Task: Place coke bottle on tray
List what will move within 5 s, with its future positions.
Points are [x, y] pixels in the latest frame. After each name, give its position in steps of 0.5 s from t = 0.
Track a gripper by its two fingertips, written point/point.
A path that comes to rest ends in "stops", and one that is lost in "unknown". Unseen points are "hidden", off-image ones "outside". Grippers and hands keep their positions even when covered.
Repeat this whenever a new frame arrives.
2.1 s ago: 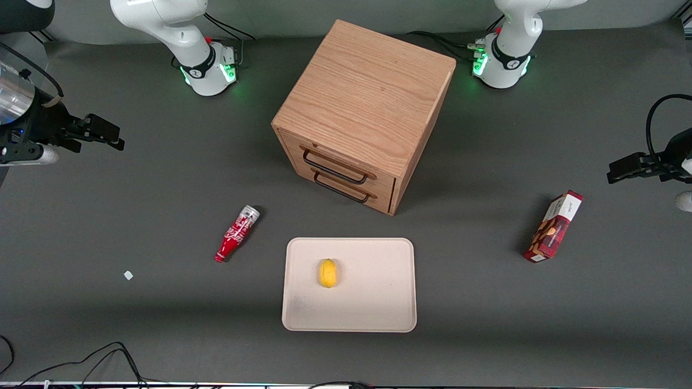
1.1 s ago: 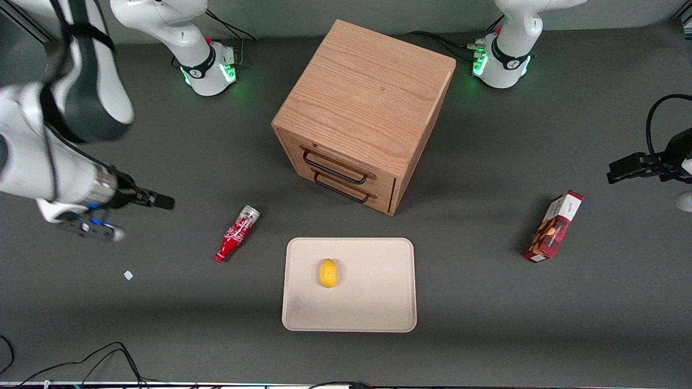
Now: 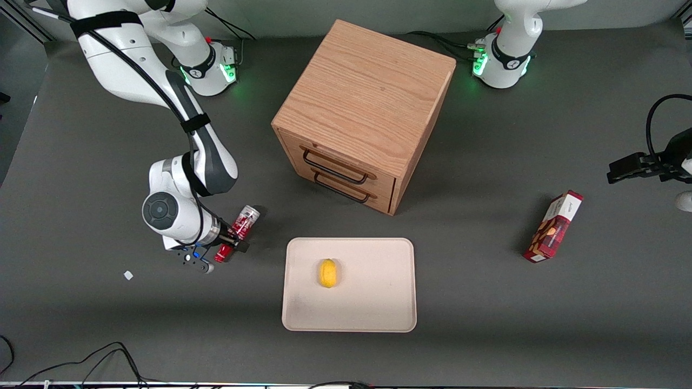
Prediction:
red coke bottle: [238, 232] [238, 232] [238, 232] [238, 232] [238, 232] [240, 232] [230, 224] [196, 200] [182, 202] [202, 227] [254, 261]
gripper: [219, 233]/[244, 246] [222, 232]/[246, 244] [223, 232]/[247, 244] [225, 230]/[248, 242] [232, 232]/[246, 240] [234, 232]/[247, 240] [230, 225]/[244, 233] [192, 200]/[209, 207] [163, 193]/[184, 200] [198, 233]/[219, 233] [247, 266]/[266, 265]

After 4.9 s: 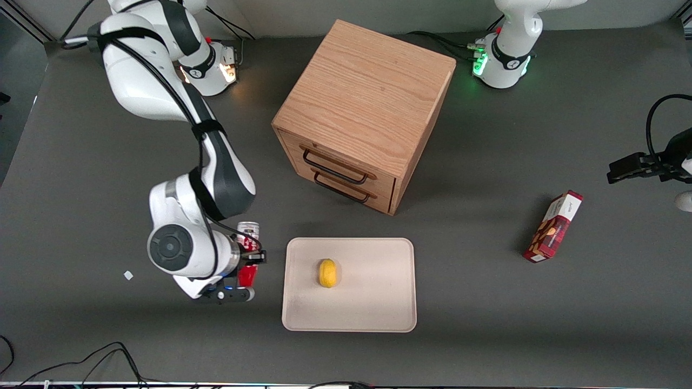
red coke bottle: [248, 257] [276, 271] [283, 275] [290, 278] stops
gripper: [240, 261]/[260, 260] [269, 275]/[287, 274] [276, 280]/[294, 279] [284, 280]/[301, 280] [280, 281]/[307, 281] [279, 281]/[308, 281] [271, 281]/[300, 281] [226, 260]/[258, 261] [175, 221]/[208, 219] [154, 184]/[189, 181] [122, 157]/[157, 156]

